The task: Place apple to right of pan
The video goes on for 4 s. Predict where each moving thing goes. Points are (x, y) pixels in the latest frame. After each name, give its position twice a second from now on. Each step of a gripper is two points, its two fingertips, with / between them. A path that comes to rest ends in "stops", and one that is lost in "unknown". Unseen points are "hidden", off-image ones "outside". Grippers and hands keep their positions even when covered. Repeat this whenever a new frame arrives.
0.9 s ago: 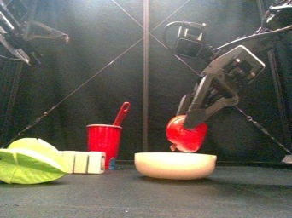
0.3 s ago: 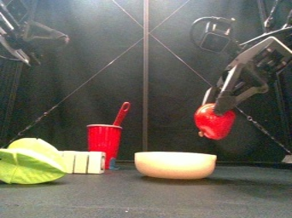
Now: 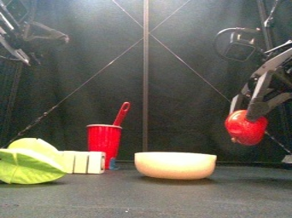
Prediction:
red apple: (246, 127) (257, 142) (253, 145) (256, 151) (259, 156) (263, 161) (275, 160) (290, 156) hidden
right gripper: (249, 120)/(231, 118) (260, 136)/(241, 132) (254, 138)/(239, 135) (254, 139)/(238, 139) (255, 140)/(237, 144) (255, 139)/(236, 147) (253, 134)/(234, 143) stops

